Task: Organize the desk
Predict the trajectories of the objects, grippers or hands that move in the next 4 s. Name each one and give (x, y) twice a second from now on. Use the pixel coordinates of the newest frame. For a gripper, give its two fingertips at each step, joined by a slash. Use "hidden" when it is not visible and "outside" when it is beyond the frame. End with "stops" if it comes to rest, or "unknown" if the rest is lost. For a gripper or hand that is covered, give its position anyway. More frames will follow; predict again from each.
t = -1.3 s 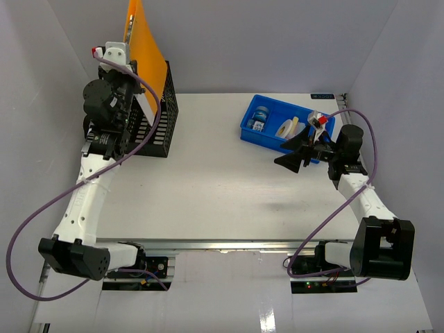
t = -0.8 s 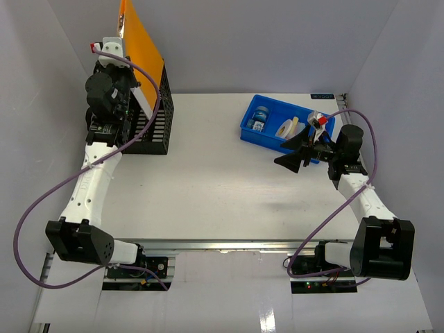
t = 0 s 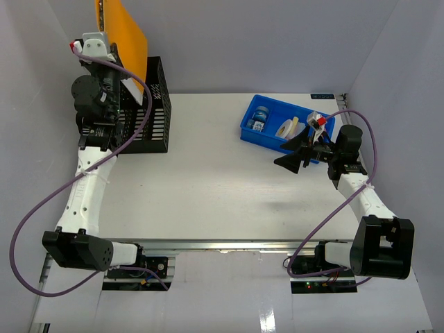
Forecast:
orange folder with papers: (124, 44) (135, 63) (143, 78) (148, 85) (148, 87) (150, 92) (153, 95) stops
robot's left gripper: (113, 42)/(113, 42) (130, 66)/(130, 66) (139, 78)/(139, 78) (143, 79)/(143, 79) (142, 81)/(142, 81) (138, 86)/(149, 86) (126, 80)/(151, 80) (140, 112)/(162, 118) (177, 171)/(189, 178)
robot's right gripper: (274, 160)/(279, 146) (274, 160)/(279, 147) (274, 160)/(279, 147) (274, 160)/(279, 147) (274, 161)/(280, 147) (274, 161)/(280, 147) (280, 158)/(287, 146) (296, 153)/(312, 146) (307, 161)/(327, 156)

